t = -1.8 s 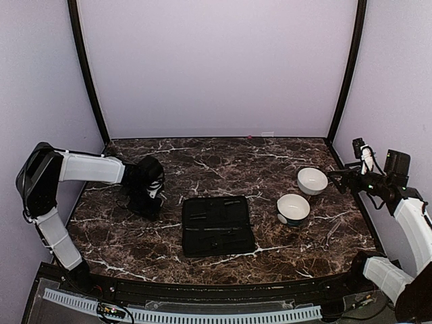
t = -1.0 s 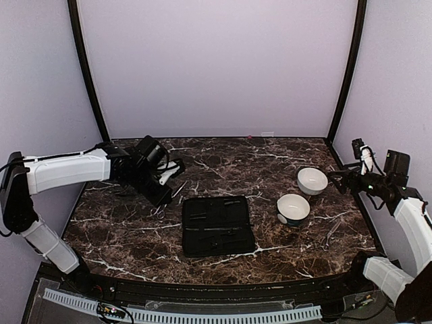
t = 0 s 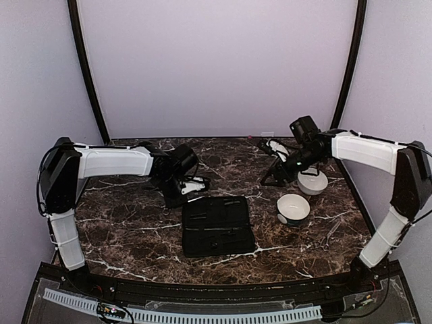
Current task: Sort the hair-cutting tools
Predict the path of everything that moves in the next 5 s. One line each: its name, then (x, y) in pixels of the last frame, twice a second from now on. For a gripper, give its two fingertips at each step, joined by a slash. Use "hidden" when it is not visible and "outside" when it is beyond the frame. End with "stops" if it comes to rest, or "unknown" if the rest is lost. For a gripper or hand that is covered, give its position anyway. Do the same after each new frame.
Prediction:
black zip tool case: (217, 226) (217, 226) (217, 226) (218, 229) (220, 233) stops
silver hair scissors: (182, 202) (184, 210) (187, 212) (190, 214) (192, 218) (193, 222) (196, 221) (202, 217) stops
left gripper: (171, 207)/(175, 207) (173, 215)/(177, 214) (177, 218)/(181, 217) (180, 221)/(184, 220) (183, 225)/(187, 225) (184, 230)/(188, 230) (187, 228)/(191, 227) (192, 223)/(196, 222) (195, 222)/(199, 222) (194, 222)/(199, 221) (180, 219)/(189, 217)
right gripper: (262, 183)/(278, 186) (240, 191)/(256, 192) (232, 197)/(243, 198) (233, 200)/(242, 202) (240, 202)/(246, 203) (242, 205)/(247, 206) (243, 208)/(248, 210) stops

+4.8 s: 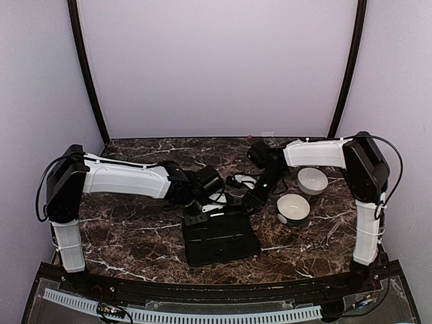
left gripper: (192, 222)/(198, 221) (168, 216)/(178, 213) (177, 224)/(184, 221) (183, 225)/(188, 223) (188, 225)/(193, 223) (192, 225)/(197, 223) (198, 214)/(203, 211) (205, 197)/(212, 192) (212, 181)/(220, 174) (210, 184)/(219, 177) (209, 186)/(219, 178)
right gripper: (244, 211)/(248, 213) (244, 211)/(248, 213) (244, 213)/(248, 216) (244, 214)/(248, 216) (244, 214)/(248, 216) (244, 214)/(248, 216) (263, 216)/(270, 218) (294, 220)/(305, 222) (324, 228)/(338, 229) (330, 233)/(342, 234) (332, 234)/(343, 235)

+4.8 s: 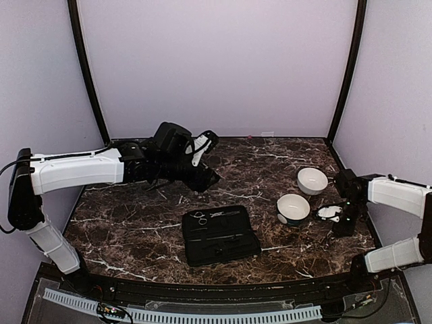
silver hair scissors: (328, 237) (327, 237) (325, 236) (322, 236) (320, 235) (318, 235) (317, 236) (316, 236) (310, 233) (291, 221) (283, 218)
teal bowl with white inside: (293, 209) (292, 209) (290, 209) (286, 209) (282, 209) (282, 208) (283, 208) (283, 208) (280, 205) stops
left gripper: (209, 186)/(219, 178) (209, 186)/(219, 178) (210, 187)/(220, 180) (211, 191)/(221, 183) (213, 194)/(223, 186) (213, 197)/(224, 190) (214, 201)/(225, 194) (215, 204)/(226, 197) (213, 206)/(225, 199) (196, 226)/(206, 220) (188, 248)/(197, 244)
right gripper: (333, 236)/(344, 236) (331, 231)/(340, 232) (326, 230)/(335, 232) (321, 232)/(330, 234) (316, 234)/(325, 236) (317, 236)/(325, 238) (318, 238)/(325, 239) (319, 240)/(325, 240) (314, 235)/(320, 236) (295, 223)/(301, 223) (287, 220)/(293, 221)

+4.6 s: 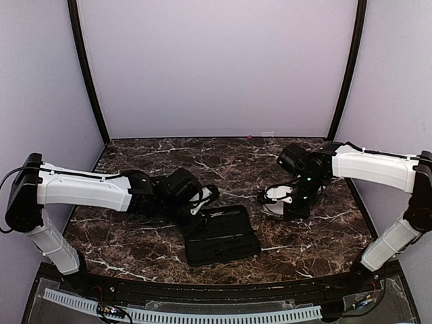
black zip tool case: (221, 236) (217, 243) (213, 251) (210, 256) stops
silver hair scissors: (211, 216) (210, 222) (210, 227) (210, 231) stops
silver hair scissors: (285, 217) (282, 218) (280, 220) (274, 223) (257, 234) (251, 238) (246, 241) (235, 242) (230, 243) stops
left gripper: (190, 234)/(200, 227) (187, 253)/(196, 249) (184, 273)/(192, 271) (179, 281)/(187, 280) (161, 255)/(172, 245) (165, 259)/(173, 248) (169, 264)/(173, 252) (169, 264)/(173, 254) (171, 263)/(175, 255) stops
right gripper: (289, 219)/(294, 219) (287, 220)/(292, 221) (284, 222)/(290, 223) (279, 225)/(284, 226) (262, 235)/(267, 235) (257, 238)/(262, 238) (253, 242)/(258, 242) (240, 242)/(246, 242) (236, 243)/(241, 243) (235, 244)/(242, 244) (243, 242)/(255, 240)

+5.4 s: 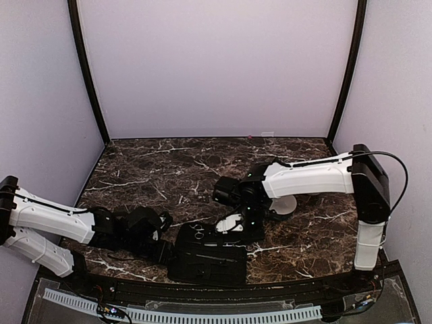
right gripper: (246, 244)/(255, 242) (242, 244)/(250, 243) (236, 244)/(242, 243) (241, 247)/(248, 246) (241, 247)/(248, 245) (235, 245)/(242, 244) (234, 244)/(241, 243) (239, 246)/(246, 245) (243, 248)/(251, 247) (239, 247)/(247, 245) (230, 244)/(237, 242)

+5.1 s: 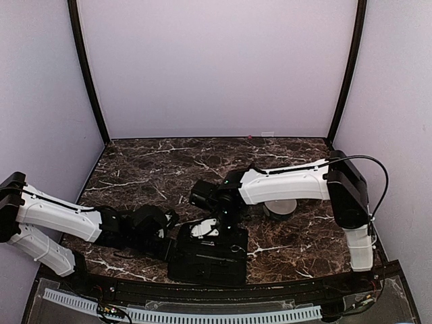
black zip tool case: (209, 254) (209, 254) (209, 254) (209, 254) (209, 254) (209, 254) (209, 254) (209, 254) (209, 253) (208, 247) (206, 232)
silver hair scissors: (210, 232) (210, 232) (210, 232) (210, 232) (210, 232) (210, 232) (210, 232) (210, 232) (210, 231) (209, 225) (205, 213)
silver hair scissors: (221, 244) (221, 244) (220, 244) (220, 244) (220, 244) (220, 244) (220, 244) (220, 244) (220, 244) (219, 237) (215, 223)
left gripper: (177, 261)/(180, 254) (176, 261)/(180, 254) (176, 261)/(180, 254) (180, 255)/(184, 250) (189, 241)/(195, 236) (198, 228)/(207, 223) (196, 229)/(206, 225) (196, 229)/(205, 225) (200, 227)/(206, 225) (200, 220)/(205, 219) (196, 209)/(201, 207)
right gripper: (227, 243)/(234, 242) (241, 244)/(248, 243) (231, 244)/(238, 243) (233, 240)/(241, 240) (248, 230)/(260, 231) (264, 220)/(279, 222) (260, 230)/(278, 230) (259, 234)/(277, 232) (259, 233)/(277, 231) (261, 230)/(278, 229) (265, 224)/(279, 223)

